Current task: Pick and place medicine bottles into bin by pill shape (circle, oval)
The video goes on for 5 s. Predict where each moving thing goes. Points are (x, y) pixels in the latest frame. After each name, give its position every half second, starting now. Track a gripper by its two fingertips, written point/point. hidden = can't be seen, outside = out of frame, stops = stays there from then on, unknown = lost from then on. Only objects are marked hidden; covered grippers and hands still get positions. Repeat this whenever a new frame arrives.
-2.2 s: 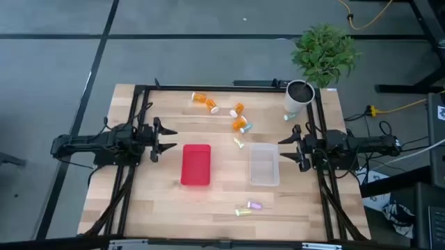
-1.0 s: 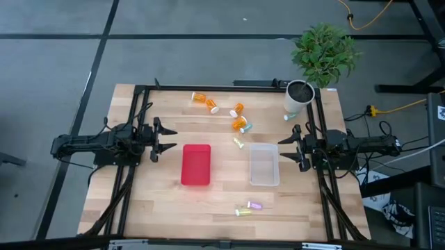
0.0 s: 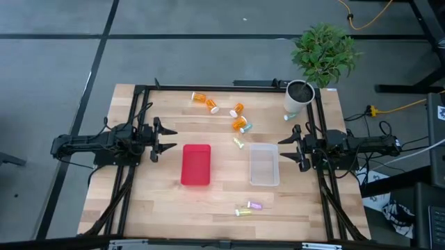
robot's left gripper: (178, 134)/(177, 144) (178, 134)/(177, 144) (178, 134)/(177, 144) (178, 134)/(177, 144) (178, 134)/(177, 144) (178, 133)/(177, 143) (175, 123)/(175, 132) (189, 121)/(191, 130) (208, 117)/(212, 125) (216, 109)/(221, 116) (199, 94)/(206, 98)
robot's right gripper: (280, 154)/(278, 143) (277, 154)/(275, 143) (269, 149)/(269, 138) (265, 145)/(265, 136) (262, 147)/(263, 138) (260, 150)/(261, 142) (258, 141)/(261, 133) stops

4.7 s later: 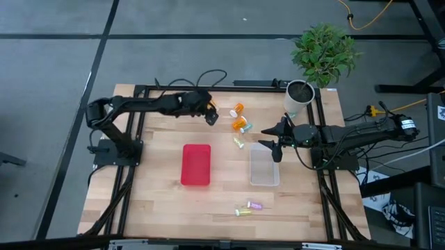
orange pill bottle with white cap: hidden (199, 97) (199, 99) (188, 111) (186, 116) (188, 117) (190, 118) (193, 119) hidden hidden hidden
robot's left gripper: (208, 105)/(214, 111) (193, 90)/(201, 93) (192, 91)/(200, 93) (199, 98)/(207, 101) (162, 104)/(170, 108) (171, 109)/(178, 115) (186, 109)/(191, 116) (196, 109)/(193, 118) (194, 112)/(191, 120) (192, 115)/(188, 123) (191, 114)/(188, 121)

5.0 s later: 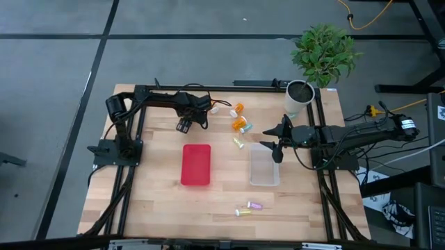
orange pill bottle with white cap: (212, 106) (212, 106) (212, 106) (212, 106) (212, 106) (212, 106) hidden (212, 106) (201, 107) (194, 108) (194, 109)
robot's left gripper: (191, 114)/(188, 121) (186, 112)/(184, 119) (203, 136)/(203, 143) (205, 152)/(203, 160) (205, 149)/(204, 160) (206, 132)/(207, 142) (208, 103)/(211, 111) (212, 97)/(214, 105) (214, 97)/(216, 105) (201, 96)/(204, 104) (193, 103)/(197, 110)

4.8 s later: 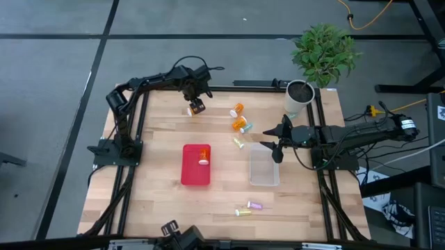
orange pill bottle with white cap: (194, 109) (193, 110) (192, 111) (194, 116) (197, 121) hidden hidden (191, 166) stops
robot's left gripper: (193, 100)/(197, 107) (194, 106)/(197, 113) (191, 112)/(194, 118) (191, 112)/(194, 118) (196, 130)/(197, 137) (199, 145)/(200, 153) (198, 145)/(198, 156) (199, 131)/(200, 142) (190, 114)/(194, 122) (193, 124)/(195, 133) (193, 124)/(195, 134)

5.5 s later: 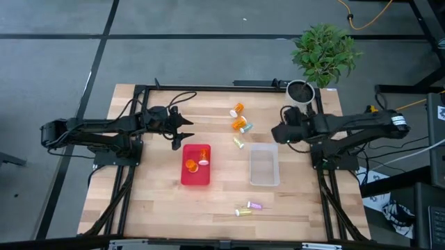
robot's right gripper: (281, 122)/(291, 118) (285, 121)/(294, 121) (283, 117)/(292, 118) (284, 116)/(293, 117) (284, 118)/(293, 119) (284, 118)/(293, 119) (286, 121)/(295, 121) (284, 119)/(294, 119) (287, 115)/(296, 116) (290, 120)/(299, 121) (290, 120)/(296, 121)

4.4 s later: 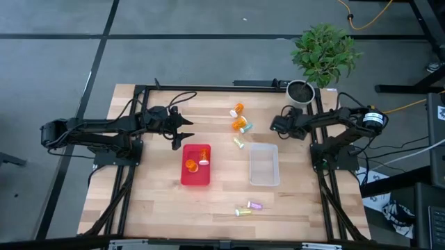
small teal pill bottle: hidden hidden hidden hidden hidden hidden hidden (262, 165) (261, 170) (259, 176) (258, 178)
robot's right gripper: (289, 119)/(298, 121) (289, 120)/(297, 121) (288, 124)/(293, 125) (279, 128)/(284, 128) (266, 122)/(271, 120) (270, 150)/(273, 145) (269, 159)/(270, 152) (267, 163)/(270, 153) (251, 150)/(256, 139) (240, 144)/(245, 134) (233, 140)/(238, 131)

